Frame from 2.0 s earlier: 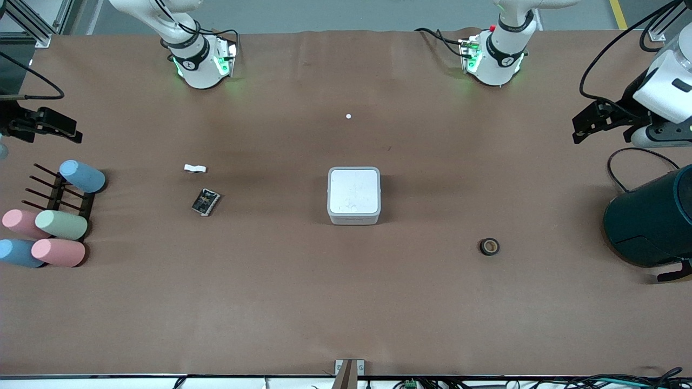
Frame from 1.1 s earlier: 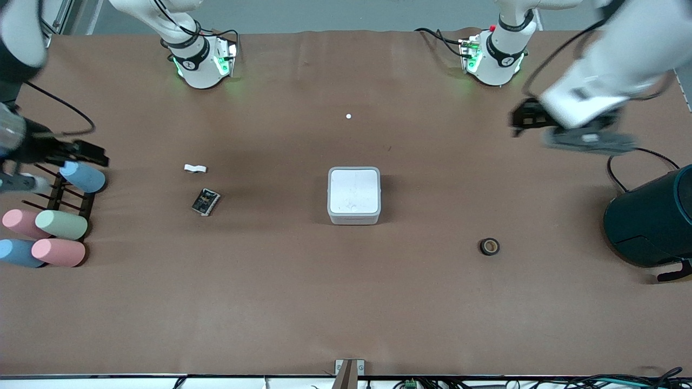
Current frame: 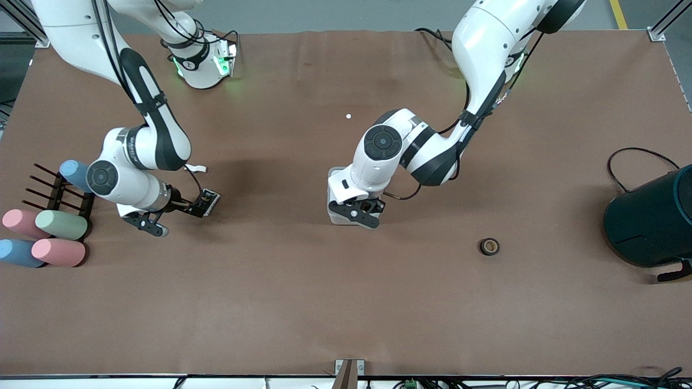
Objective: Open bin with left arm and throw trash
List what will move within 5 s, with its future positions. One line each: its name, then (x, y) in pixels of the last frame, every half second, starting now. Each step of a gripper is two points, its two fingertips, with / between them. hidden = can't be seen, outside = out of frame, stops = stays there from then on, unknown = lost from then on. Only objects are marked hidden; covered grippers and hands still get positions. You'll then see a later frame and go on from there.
small black packet: (205, 202) (205, 202) (211, 201) (223, 199) (242, 196) (261, 194) (323, 211) (350, 200) (350, 199) (344, 202) (343, 203)
robot's left gripper: (355, 210)/(355, 210) (354, 210)/(354, 210) (406, 216)/(407, 216) (480, 244)/(487, 250) (475, 240)/(493, 257) (481, 239)/(504, 257) (479, 238)/(498, 254) (479, 242)/(492, 253) (445, 233)/(459, 243) (401, 216)/(417, 224) (369, 196)/(386, 201)
robot's right gripper: (179, 201)/(202, 212) (199, 202)/(220, 215) (200, 202)/(220, 214) (207, 204)/(216, 209) (206, 199)/(214, 204) (255, 196)/(261, 206) (318, 217)/(320, 228) (348, 198)/(350, 209) (340, 195)/(342, 205) (334, 182)/(339, 210) (327, 177)/(333, 207)

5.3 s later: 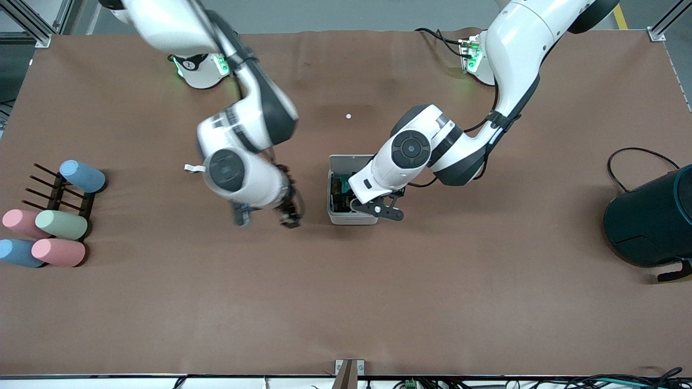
robot's left gripper: (361, 190)/(378, 195) (365, 194)/(382, 198) (364, 192)/(383, 197) (359, 190)/(389, 198) (390, 204)/(423, 208) (484, 211)/(522, 207) (554, 171)/(600, 169) (583, 142)/(630, 141) (588, 138)/(636, 137) (589, 144)/(636, 142) (591, 146)/(638, 144)
robot's right gripper: (292, 184)/(298, 216) (198, 186)/(214, 211) (172, 176)/(192, 194) (165, 166)/(181, 186) (188, 167)/(200, 190) (188, 164)/(201, 185) (190, 164)/(202, 183) (194, 171)/(197, 176) (194, 167)/(199, 175) (196, 165)/(198, 168) (191, 168)/(192, 170)

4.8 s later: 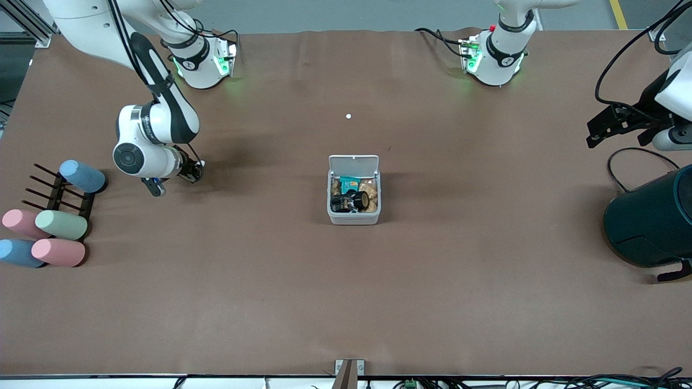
white paper scrap: (197, 165) (183, 178) (239, 195) (305, 206) (334, 207) (338, 203) (342, 199) (342, 195) (337, 190) stops
robot's right gripper: (195, 165)/(196, 166) (181, 178)/(183, 180) (234, 195)/(235, 197) (307, 211)/(307, 214) (343, 197)/(343, 200) (347, 189)/(349, 195) (334, 189)/(337, 203) (338, 185)/(342, 200) (327, 184)/(331, 200) (202, 184)/(213, 201) (82, 144)/(113, 158)

